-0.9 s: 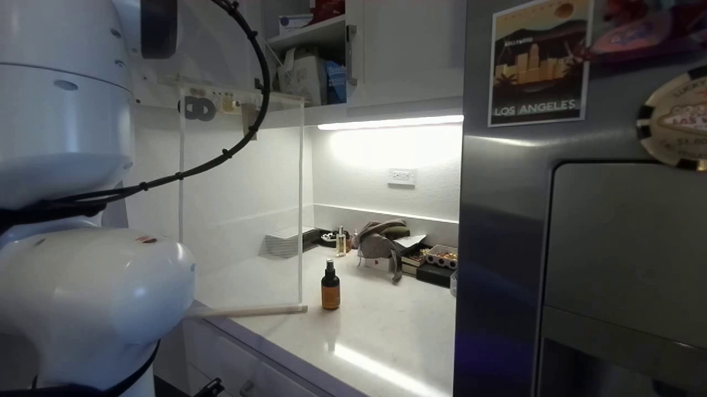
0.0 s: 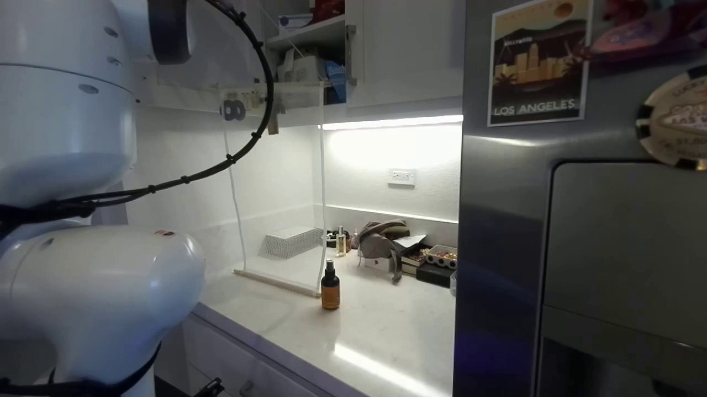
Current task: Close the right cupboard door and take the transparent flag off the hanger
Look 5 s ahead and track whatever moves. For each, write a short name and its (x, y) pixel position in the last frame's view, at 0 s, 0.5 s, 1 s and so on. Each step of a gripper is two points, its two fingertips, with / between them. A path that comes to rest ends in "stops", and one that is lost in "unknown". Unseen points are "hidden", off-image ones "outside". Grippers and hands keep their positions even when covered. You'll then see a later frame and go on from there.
transparent flag with earrings: (276, 186) (282, 195) (289, 204) (292, 212) (294, 217) (296, 221) (298, 228) (301, 234) (303, 237) stops
gripper: outside (253, 18)/(253, 18) (264, 39)/(264, 39) (266, 59)/(266, 59) (268, 67)/(267, 67) (273, 79)/(273, 79) (281, 98)/(281, 98) (288, 112)/(287, 112) (292, 118)/(292, 119) (296, 118)/(295, 118) (298, 118)/(296, 118)

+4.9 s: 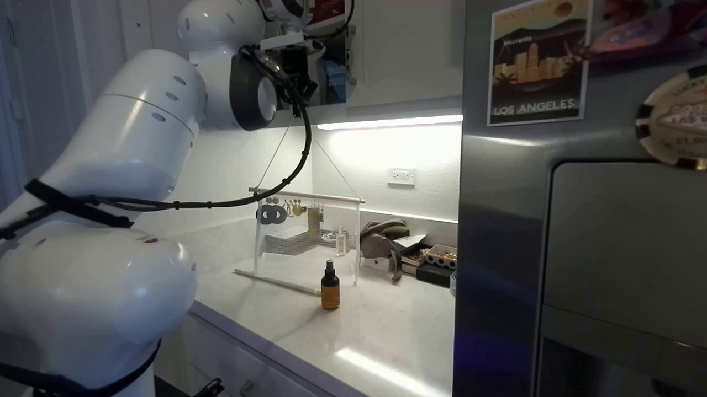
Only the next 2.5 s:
transparent flag with earrings: (305, 238) (293, 263) (286, 276) stops
gripper: (297, 118)/(296, 118) (306, 116)/(290, 118) (313, 110)/(286, 114) (323, 95)/(295, 99) (326, 67)/(297, 73) (324, 32)/(293, 40)

